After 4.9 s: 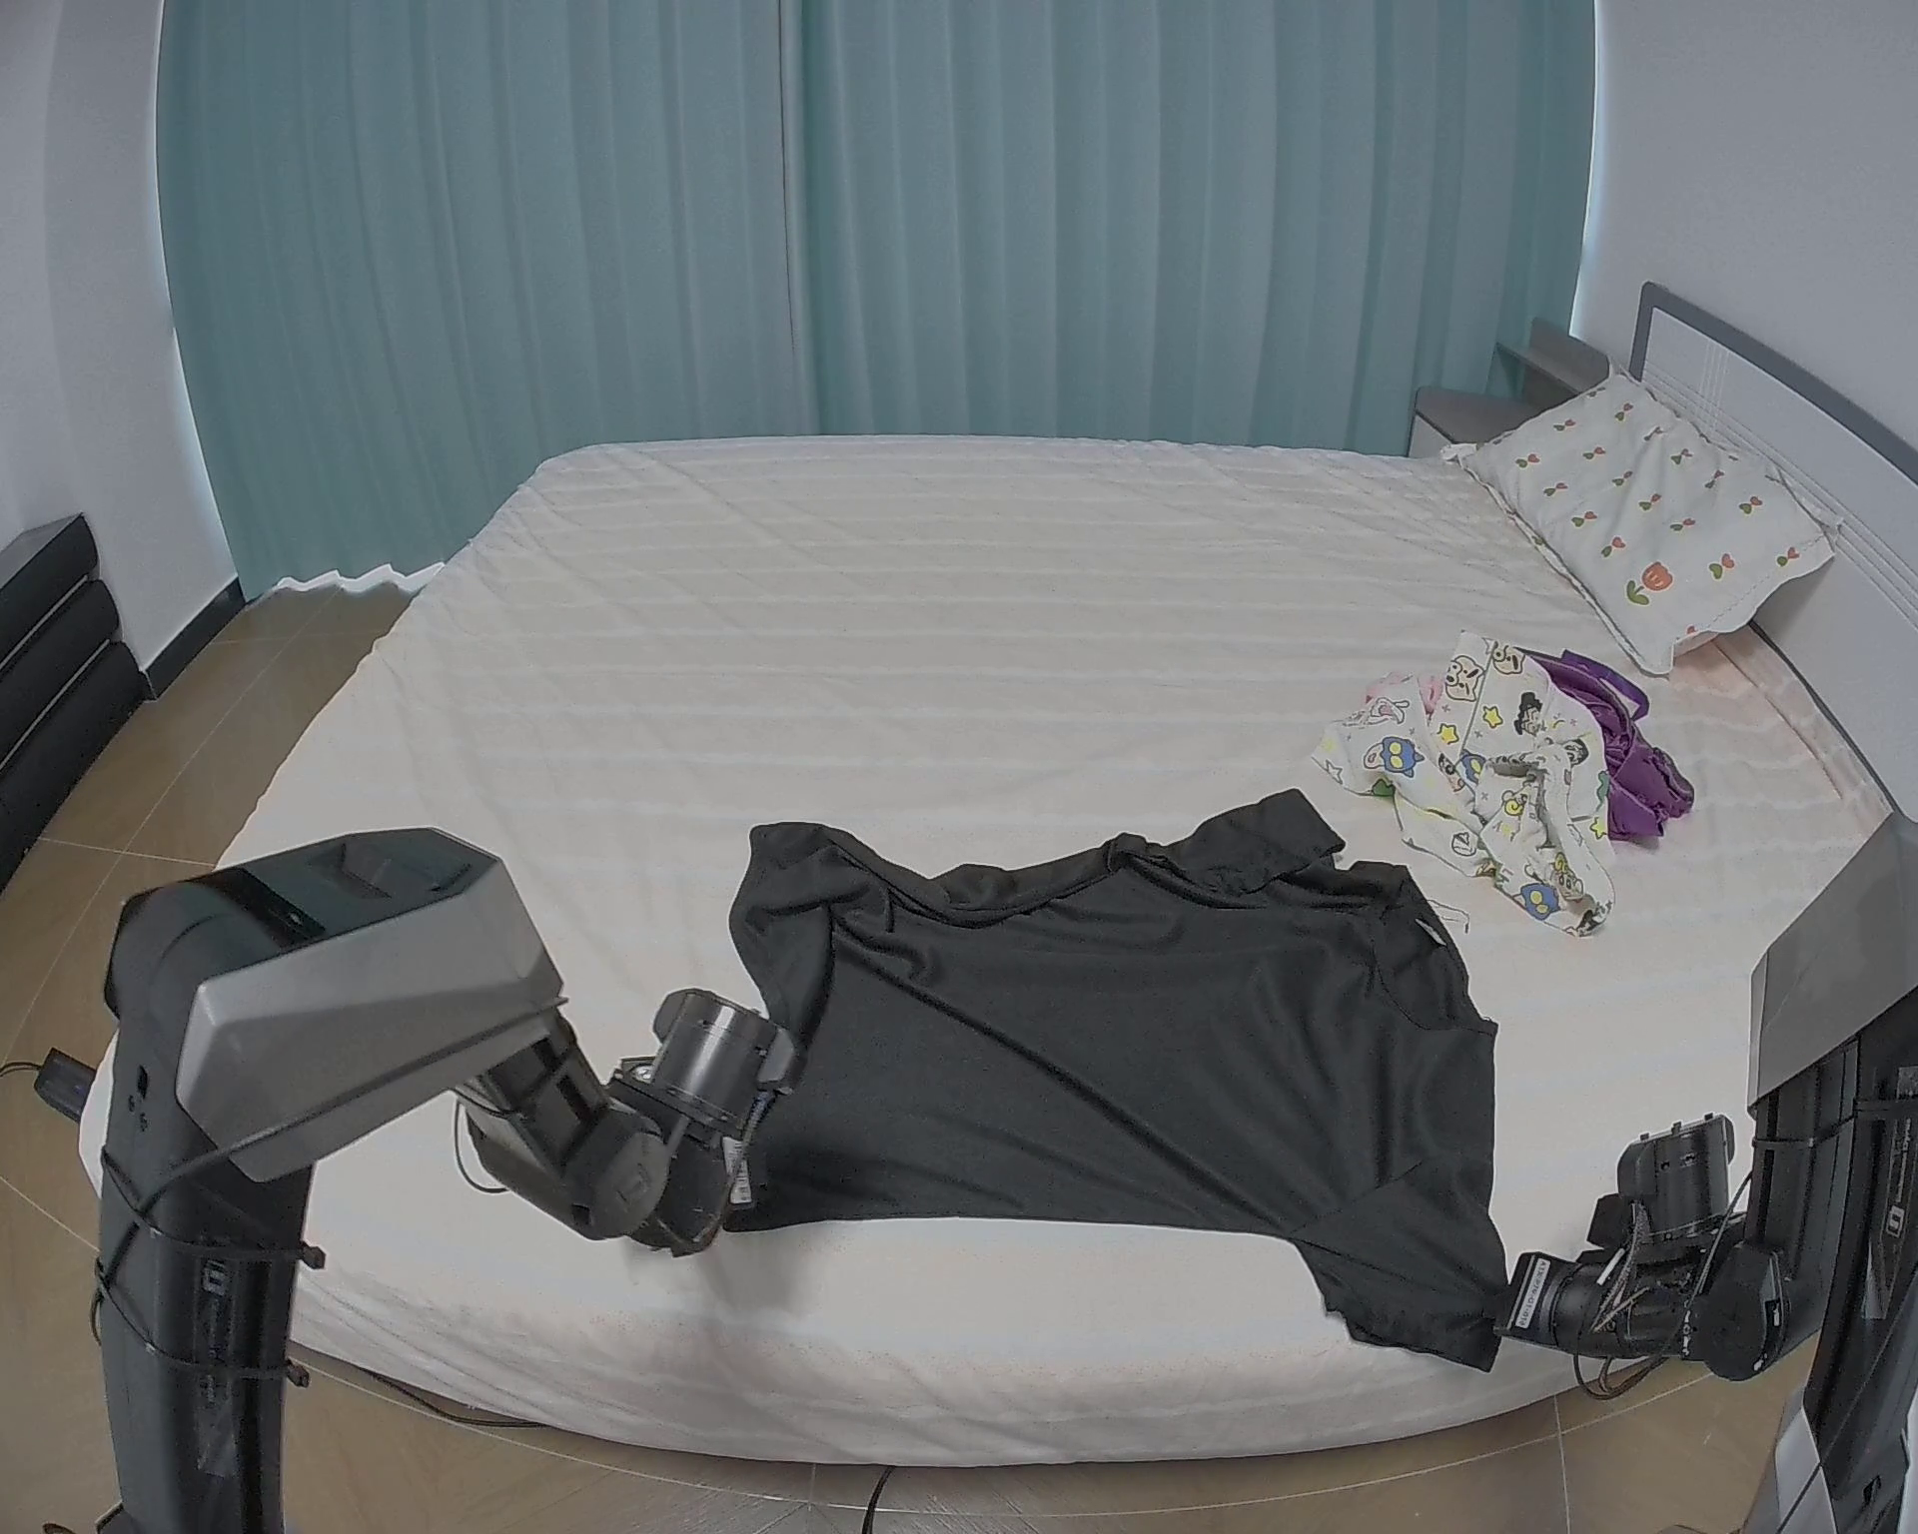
black T-shirt: (1136, 1055) (1109, 1061) (1109, 1061) (1109, 1061) (1109, 1061) (1102, 1077) (1092, 1094) (1085, 1100) (1085, 1113) (1085, 1180) (1085, 1228)
robot's left gripper: (594, 1167)/(730, 1157) (464, 1189)/(593, 1169) (529, 1212)/(653, 1161) (598, 1209)/(717, 1151) (659, 1216)/(694, 1201) (636, 1260)/(644, 1257) (615, 1301)/(623, 1300) (562, 1324)/(697, 1285) (584, 1192)/(694, 1099) (586, 1203)/(687, 1107) (600, 1215)/(697, 1114)
robot's right gripper: (1494, 1307)/(1499, 1309) (1495, 1307)/(1500, 1309) (1494, 1309)/(1499, 1310) (1492, 1309)/(1497, 1311) (1491, 1303)/(1496, 1305) (1517, 1308)/(1522, 1309) (1535, 1315)/(1541, 1315) (1491, 1281)/(1588, 1287) (1492, 1118)/(1579, 1148) (1459, 1074)/(1535, 1125) (1445, 1078)/(1522, 1127)

